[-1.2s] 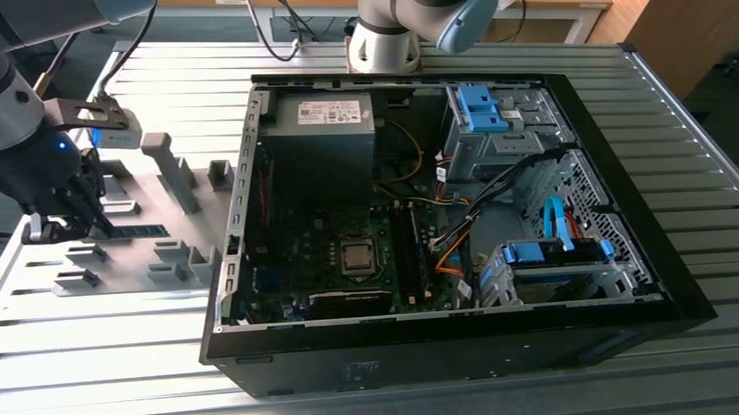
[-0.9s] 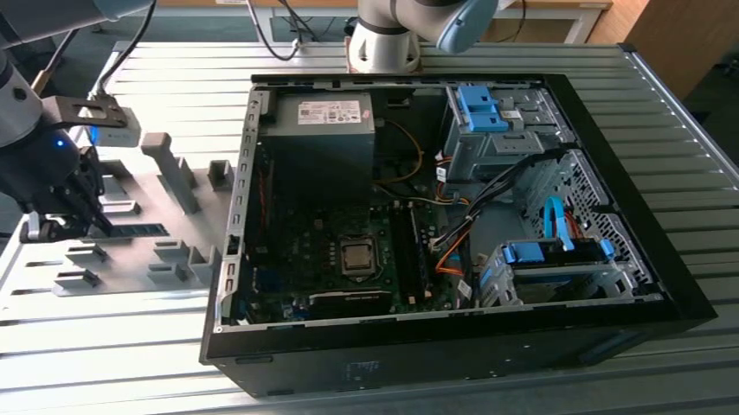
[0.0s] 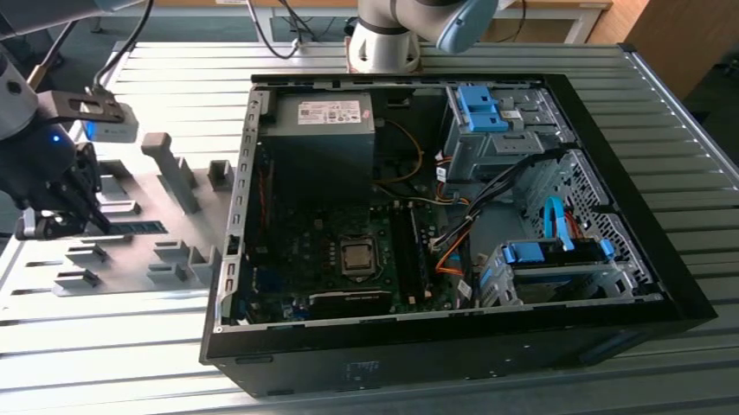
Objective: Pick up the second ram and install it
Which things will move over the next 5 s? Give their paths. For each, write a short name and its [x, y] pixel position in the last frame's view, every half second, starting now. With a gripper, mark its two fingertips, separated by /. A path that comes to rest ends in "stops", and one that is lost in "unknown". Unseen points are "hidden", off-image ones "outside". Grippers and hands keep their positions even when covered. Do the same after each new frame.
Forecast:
green RAM stick: [106, 229] [105, 227] [105, 227] [104, 226] [103, 225] [102, 224] [101, 222] [100, 221] stops
gripper: [103, 231]/[102, 234] [102, 230]/[101, 233] [101, 229]/[100, 232] [100, 228]/[99, 231] [99, 227]/[98, 230] [98, 226]/[97, 229] [97, 224]/[95, 227] [95, 223]/[94, 226] stops

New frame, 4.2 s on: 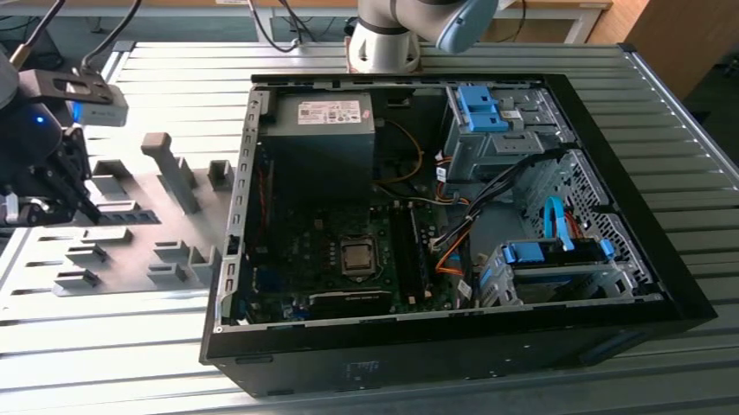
green RAM stick: [98, 219] [97, 218] [96, 216] [96, 215] [95, 214] [94, 212] [92, 211] [91, 210] [90, 208] stops
gripper: [94, 222]/[92, 225] [92, 220]/[91, 223] [91, 219]/[90, 222] [90, 218]/[89, 221] [89, 217]/[87, 220] [87, 215]/[86, 218] [86, 214]/[85, 217] [85, 213]/[84, 216] [83, 211]/[82, 215] stops

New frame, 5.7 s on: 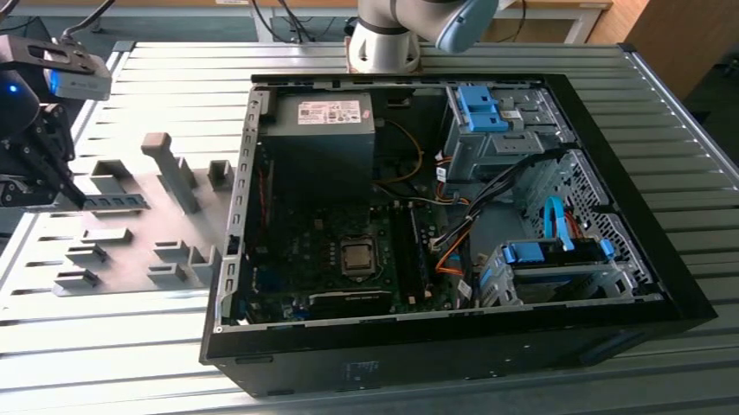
green RAM stick: [84, 203] [82, 200] [79, 198] [76, 195] [74, 192] [72, 190] [70, 187] [68, 184] [65, 181] [61, 176] [57, 172]
gripper: [79, 207]/[77, 210] [76, 204]/[75, 207] [73, 201]/[71, 204] [70, 198]/[69, 201] [70, 198]/[68, 201] [69, 197]/[67, 200] [67, 195]/[65, 198] [62, 191]/[61, 194] [58, 186]/[57, 189] [53, 181]/[52, 185] [49, 177]/[47, 180]

